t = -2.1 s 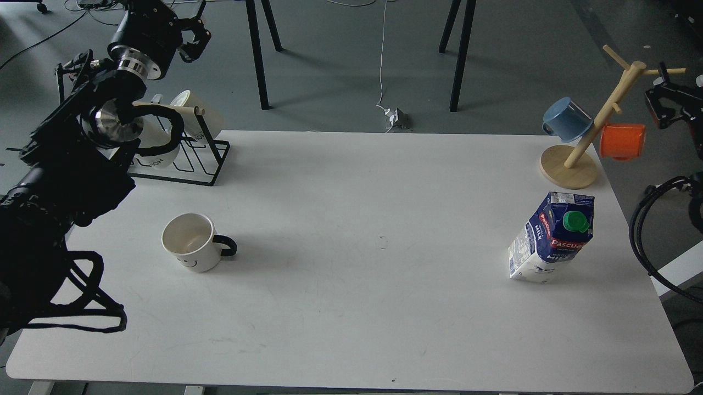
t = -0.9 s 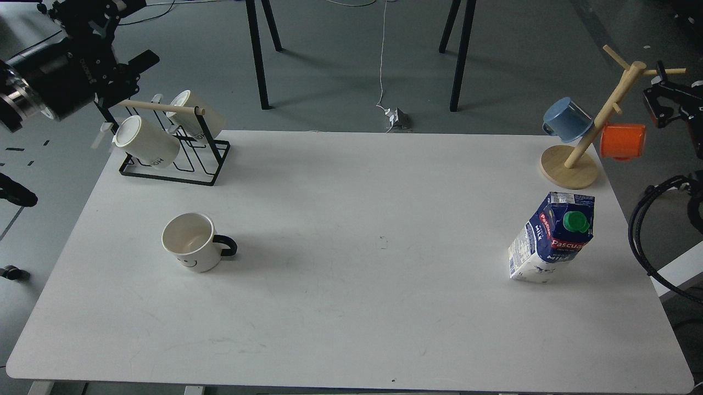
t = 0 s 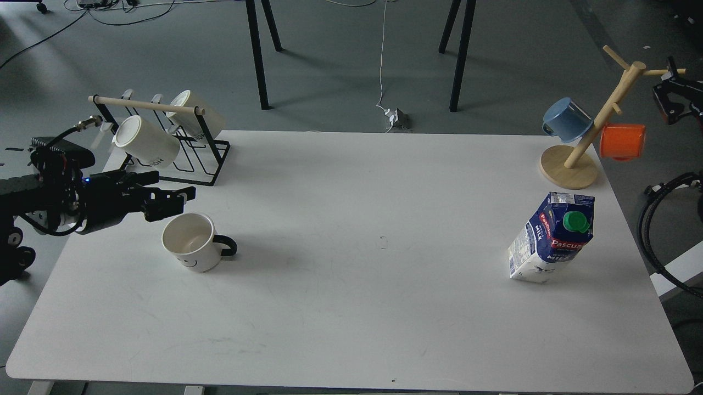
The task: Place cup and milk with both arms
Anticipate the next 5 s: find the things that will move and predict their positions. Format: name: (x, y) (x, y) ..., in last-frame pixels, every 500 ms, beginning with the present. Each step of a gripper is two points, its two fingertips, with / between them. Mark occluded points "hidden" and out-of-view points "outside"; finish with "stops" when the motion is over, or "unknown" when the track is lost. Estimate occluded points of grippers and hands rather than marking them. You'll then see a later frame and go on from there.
white mug with black handle: (196, 241) (196, 241) (220, 231) (254, 217) (287, 203) (338, 219) (364, 243) (371, 250) stops
robot's left gripper: (189, 192)/(155, 179) (182, 225)/(159, 212) (178, 229)/(169, 222) (180, 228)/(179, 227) (273, 182)/(272, 182) (367, 211)/(365, 209) (358, 231)/(353, 224) (378, 229)/(354, 206) (315, 7)/(312, 50) (119, 5)/(169, 44) (117, 13)/(168, 51)
robot's right gripper: outside/(671, 65) outside/(665, 62) outside/(670, 56) outside/(672, 55) outside/(694, 51) outside outside outside outside outside/(645, 230) (598, 277)/(545, 283)

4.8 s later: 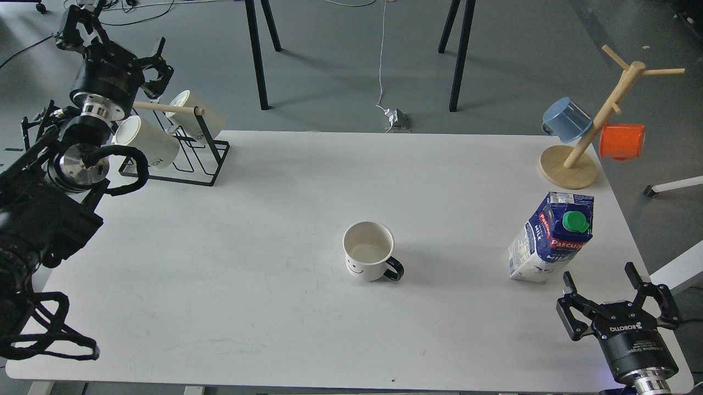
blue and white milk carton: (551, 237) (551, 237) (551, 237) (551, 237) (551, 237) (551, 237) (517, 235) (457, 232) (435, 229) stops
robot's left gripper: (124, 13)/(174, 50) (102, 17)/(153, 54) (92, 13)/(144, 51) (89, 13)/(142, 51) (76, 11)/(130, 49) (70, 9)/(125, 48) (67, 10)/(122, 48) (67, 9)/(121, 48) (50, 8)/(106, 47) (57, 17)/(111, 56) (56, 19)/(110, 58)
robot's right gripper: (632, 268)/(575, 275) (570, 289)/(521, 293) (565, 278)/(515, 284) (574, 267)/(523, 272) (593, 264)/(541, 266) (582, 241)/(530, 246) (569, 234)/(544, 236) (489, 216)/(465, 225) (445, 221)/(422, 232) (450, 222)/(428, 233) (454, 221)/(421, 238)

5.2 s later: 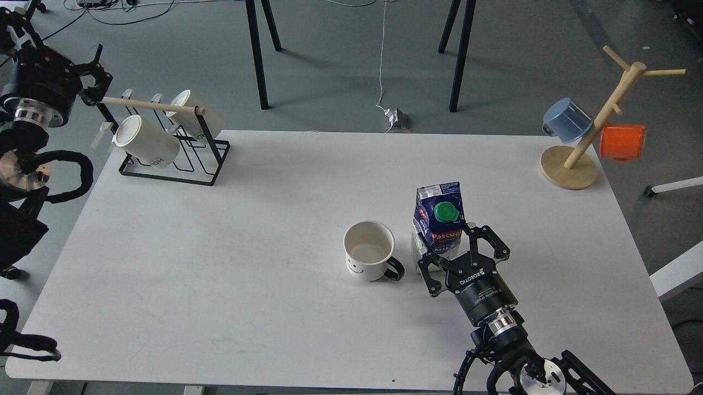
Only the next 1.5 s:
robot's left gripper: (57, 17)/(111, 57) (60, 20)/(113, 59) (54, 18)/(108, 57) (42, 9)/(99, 49)
robot's right gripper: (458, 220)/(421, 239) (462, 227)/(420, 248) (492, 238)/(445, 261) (643, 154)/(580, 182)

